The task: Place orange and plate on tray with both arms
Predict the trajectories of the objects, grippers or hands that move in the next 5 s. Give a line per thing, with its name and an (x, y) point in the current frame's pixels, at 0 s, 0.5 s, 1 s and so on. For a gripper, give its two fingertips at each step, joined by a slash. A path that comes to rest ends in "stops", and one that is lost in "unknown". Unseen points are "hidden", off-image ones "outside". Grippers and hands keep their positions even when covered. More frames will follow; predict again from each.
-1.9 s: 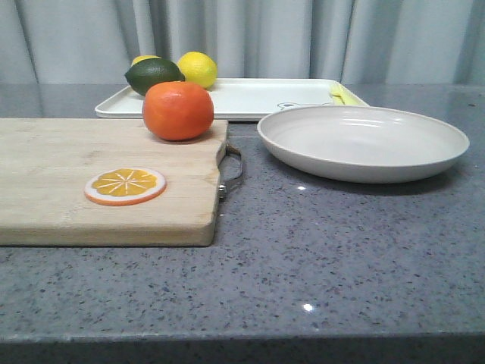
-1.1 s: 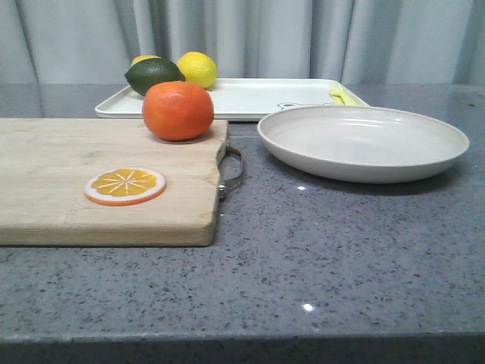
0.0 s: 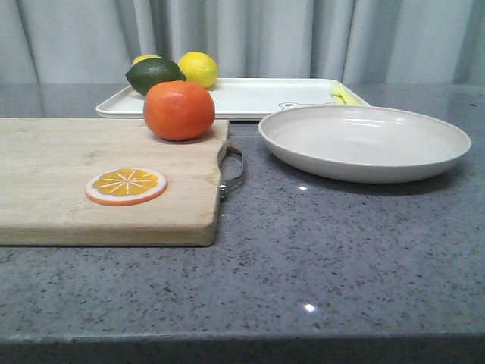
whole orange: (178, 111) (178, 111) (178, 111) (178, 111) (178, 111) (178, 111) (178, 111) (206, 85) (263, 58) (302, 87) (341, 116)
robot's left gripper: outside outside outside outside (129, 20)/(174, 17) (167, 68)/(209, 70) (175, 113)/(212, 117) (189, 103)/(222, 105) (297, 58)/(337, 56) (353, 116)/(396, 121) (354, 126)/(400, 132)

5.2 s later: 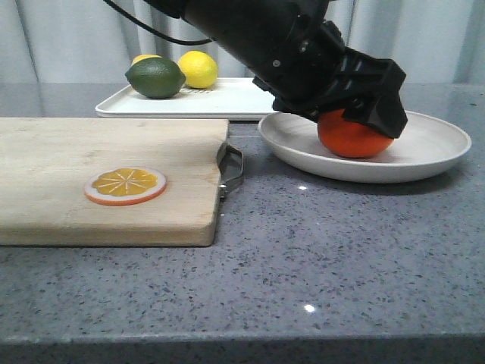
robot's left gripper: (352, 127)/(401, 133) (351, 49)/(404, 47) outside outside outside stops
robot's right gripper: outside outside outside outside outside (483, 37)/outside (443, 91)/outside (433, 124)/outside (428, 141)/outside stops

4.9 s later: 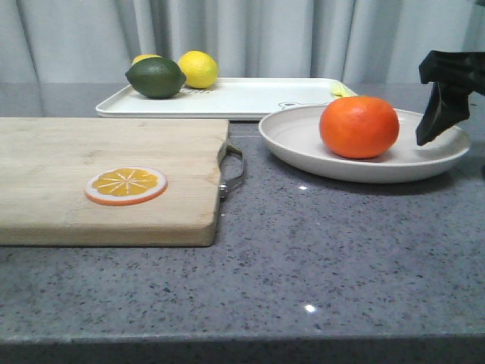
whole orange: (358, 127) (358, 127) (358, 127) (354, 127) (341, 90) (305, 33) (269, 52) (256, 72) (256, 72) (256, 75) (254, 79)
round white plate: (364, 143) (364, 143) (364, 143) (360, 144) (347, 109) (307, 51) (269, 66) (256, 84) (256, 83) (256, 84) (254, 89)
robot's right gripper: (428, 142)/outside (425, 144)/(482, 158) (433, 147)/(474, 157) (438, 151)/(446, 154) (437, 132)/(441, 134) (378, 42)/(382, 44) (319, 71)/(321, 72) (309, 93)/(311, 94) (308, 87)/(311, 88) (307, 92)/(310, 93) (306, 96)/(308, 97)

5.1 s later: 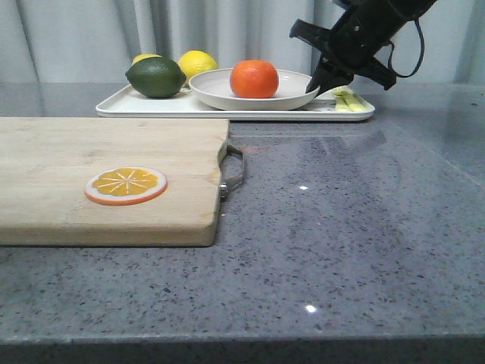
robot's right gripper: (306, 96)/(308, 97) (293, 85)/(317, 99) outside outside outside outside stops

